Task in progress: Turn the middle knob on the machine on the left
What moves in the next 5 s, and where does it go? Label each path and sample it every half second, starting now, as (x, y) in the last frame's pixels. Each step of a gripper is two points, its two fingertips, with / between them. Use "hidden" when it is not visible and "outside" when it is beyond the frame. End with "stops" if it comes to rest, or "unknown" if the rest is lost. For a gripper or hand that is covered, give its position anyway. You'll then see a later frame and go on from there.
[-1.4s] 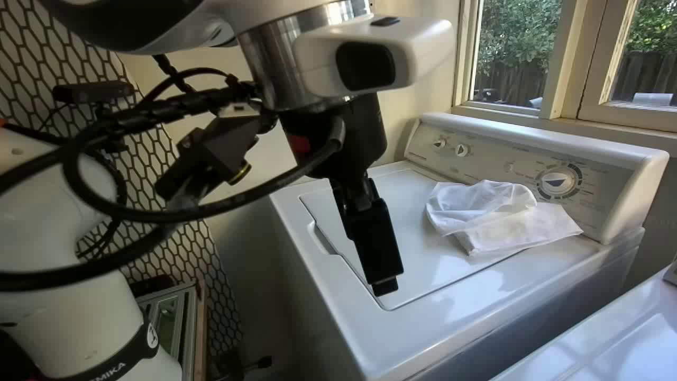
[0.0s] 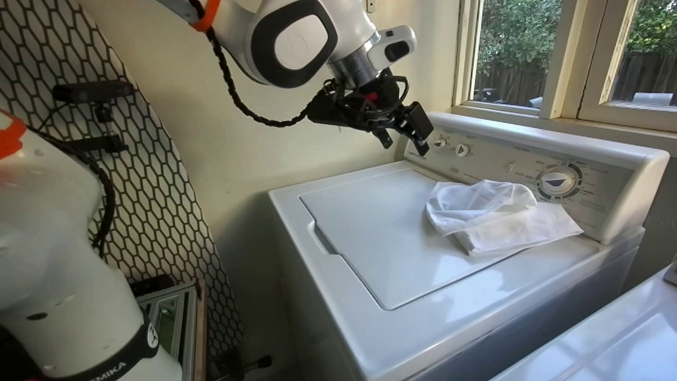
gripper: (424, 152)/(391, 147) (451, 133)/(417, 135) (453, 133)/(420, 134) (450, 129)/(418, 131) (450, 141)/(422, 141) (462, 142)/(435, 142) (462, 144)/(437, 143) (461, 143)/(436, 142) (465, 146)/(440, 143) (466, 148)/(447, 145) (464, 146)/(448, 144)

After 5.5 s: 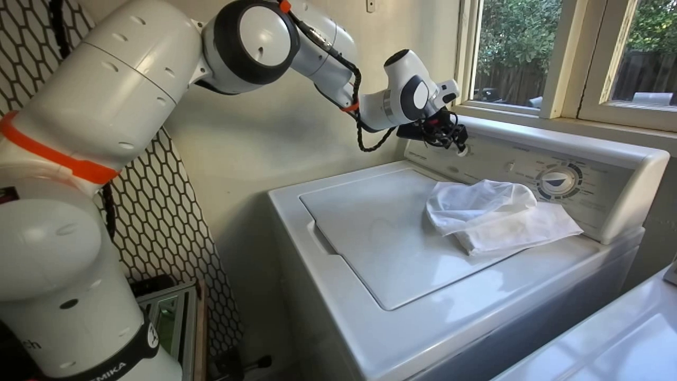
gripper: (463, 149)/(449, 147) (463, 149)/(455, 148) (460, 150)/(457, 149) (460, 150)/(457, 149) (459, 151)/(456, 149) (458, 151)/(456, 148) (457, 151)/(456, 148) (456, 151)/(456, 148) (455, 151)/(456, 146) (423, 138)/(423, 118) (419, 139)/(412, 116)

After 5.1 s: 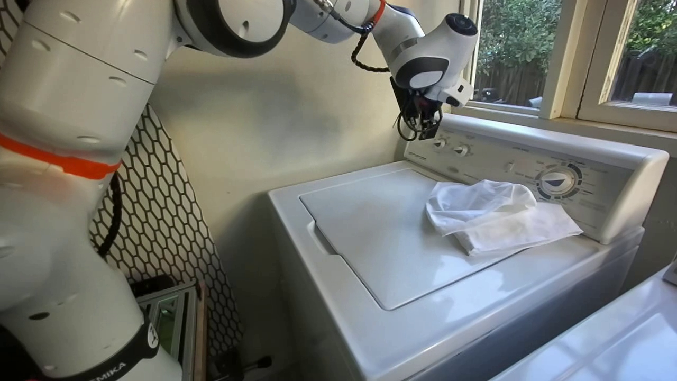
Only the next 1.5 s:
gripper: (422, 139)/(413, 117) (444, 142)/(425, 125) (482, 132)/(451, 129) (507, 119)/(471, 124)

